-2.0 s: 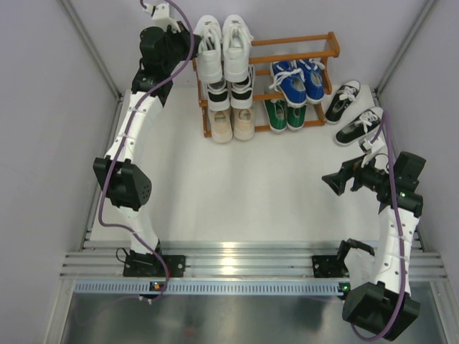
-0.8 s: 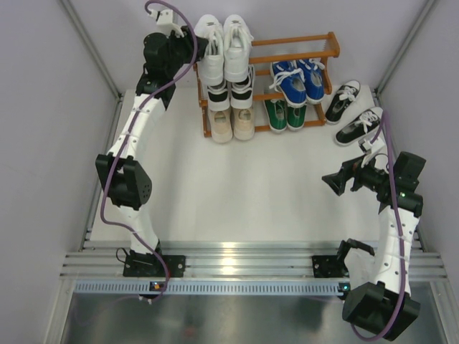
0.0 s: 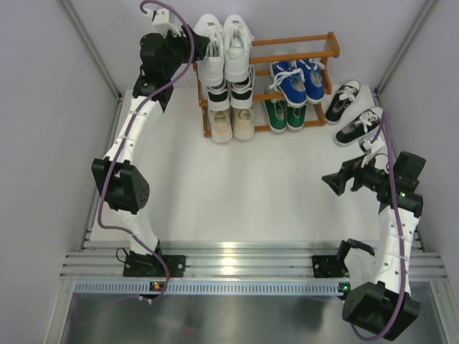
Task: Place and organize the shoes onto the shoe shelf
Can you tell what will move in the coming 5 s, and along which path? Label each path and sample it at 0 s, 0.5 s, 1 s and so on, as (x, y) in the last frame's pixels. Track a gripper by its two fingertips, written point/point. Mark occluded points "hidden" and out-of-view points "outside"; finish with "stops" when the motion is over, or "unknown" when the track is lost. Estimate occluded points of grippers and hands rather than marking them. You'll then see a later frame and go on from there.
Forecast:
robot's left gripper: (194, 40)/(207, 39) (181, 34)/(197, 31) (171, 43)/(172, 43) (184, 53)/(185, 52) (190, 54)/(195, 53) (187, 55)/(196, 53) (183, 57)/(195, 53) (171, 53)/(183, 47) (154, 103)/(173, 96) (158, 160)/(179, 159) (161, 162)/(182, 161)
robot's right gripper: (324, 176)/(343, 163) (324, 176)/(343, 163) (325, 176)/(344, 163) (324, 176)/(344, 163) (324, 176)/(344, 163) (324, 176)/(344, 163) (324, 176)/(344, 163) (325, 176)/(344, 163) (333, 167)/(353, 158) (363, 129)/(378, 133) (354, 134)/(367, 140)

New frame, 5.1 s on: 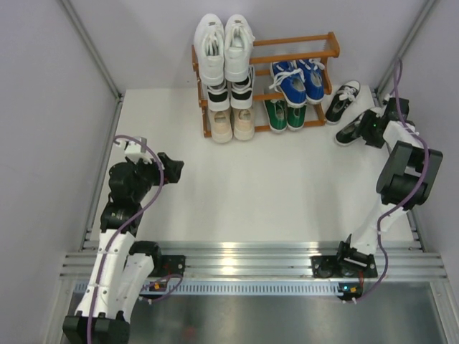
black sneaker with white laces: (359, 126) (358, 127) (358, 127) (356, 127) (356, 128) (356, 127) (356, 125) (356, 123) (327, 146) (287, 182) (283, 186)
robot's left gripper: (161, 163)/(182, 162) (161, 164)/(182, 163) (161, 164)/(182, 163) (162, 165)/(182, 164) (162, 165)/(183, 164) (162, 165)/(183, 164) (162, 166)/(183, 164) (163, 166)/(184, 165) (197, 167)/(209, 167) (246, 176)/(257, 176) (254, 173)/(257, 173)
robot's right gripper: (352, 136)/(365, 143) (352, 134)/(364, 141) (352, 127)/(363, 135) (347, 132)/(353, 136) (351, 135)/(352, 136) (356, 117)/(365, 124) (355, 124)/(356, 125) (358, 130)/(358, 130) (332, 145)/(332, 145) (291, 183)/(291, 182) (288, 195)/(288, 181)

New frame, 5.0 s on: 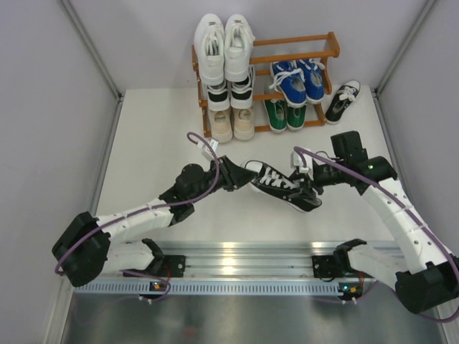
black sneaker with white laces: (283, 186) (268, 179) (265, 178) (282, 159) (302, 129) (314, 113) (314, 124) (316, 105) (320, 59) (320, 33) (314, 36)
robot's left gripper: (254, 173)/(257, 173) (239, 172)/(241, 170) (236, 168)/(238, 167) (233, 167)/(239, 163) (201, 152)/(216, 151) (207, 167)/(220, 166) (215, 173)/(226, 170) (216, 176)/(227, 173) (217, 177)/(228, 174) stops
robot's right gripper: (288, 195)/(288, 181) (294, 207)/(296, 183) (292, 197)/(296, 181) (300, 174)/(300, 173) (328, 119)/(329, 118) (332, 100)/(333, 99) (328, 114)/(329, 113) (335, 90)/(336, 89) (344, 40)/(345, 39) (343, 1)/outside (316, 30)/(317, 29)

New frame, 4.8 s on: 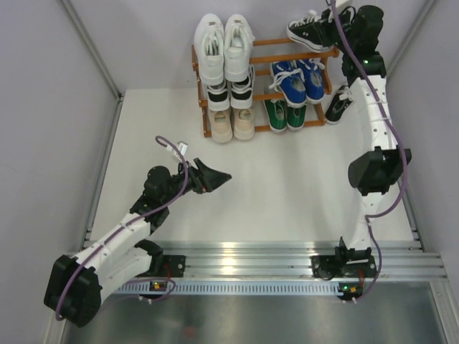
black sneaker with white laces: (316, 34) (312, 38) (310, 41) stops
black sneaker with white laces: (343, 102) (343, 102) (343, 102) (343, 102) (343, 102) (342, 102) (350, 121) (322, 179) (290, 202) (272, 194) (259, 185)
robot's left gripper: (220, 176)/(230, 175) (220, 177)/(230, 177) (219, 179)/(229, 179) (214, 175)/(227, 177) (206, 174)/(222, 176) (206, 180)/(221, 181) (211, 184)/(223, 183) (236, 191)/(246, 189) (250, 195)/(257, 196) (250, 195)/(257, 197) (243, 191)/(246, 190)
robot's right gripper: (315, 22)/(316, 22) (314, 40)/(315, 40) (299, 59)/(319, 46) (354, 58)/(384, 50) (344, 112)/(362, 122) (337, 104)/(349, 112) (350, 126)/(351, 126) (342, 174)/(342, 174) (301, 195)/(300, 194) (286, 186)/(286, 186) (291, 202)/(291, 172)

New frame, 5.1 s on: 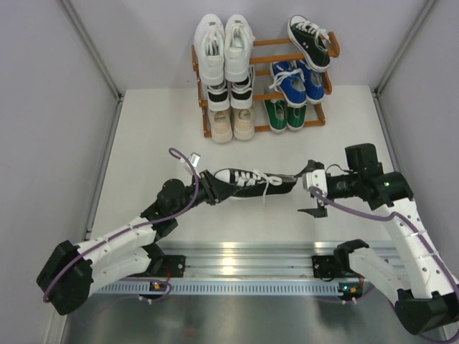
black sneaker with white laces: (255, 183) (259, 191) (260, 192) (262, 188) (280, 163) (293, 141) (290, 144) (286, 147) (284, 150) (283, 154) (283, 156)
robot's left gripper: (238, 188)/(240, 187) (239, 193)/(241, 193) (242, 195)/(244, 194) (241, 193)/(244, 191) (208, 161)/(223, 165) (193, 170)/(210, 175) (196, 177)/(213, 181) (224, 187)/(233, 178) (246, 160)/(251, 148) (253, 149)/(255, 136) (253, 145)/(254, 141)
robot's right gripper: (297, 209)/(294, 178) (293, 211)/(288, 187) (289, 208)/(285, 192) (288, 196)/(288, 194) (297, 165)/(298, 164) (306, 133)/(307, 132) (306, 126)/(307, 125) (299, 133)/(300, 132) (295, 138)/(296, 137) (294, 143)/(295, 142) (294, 157)/(296, 155)

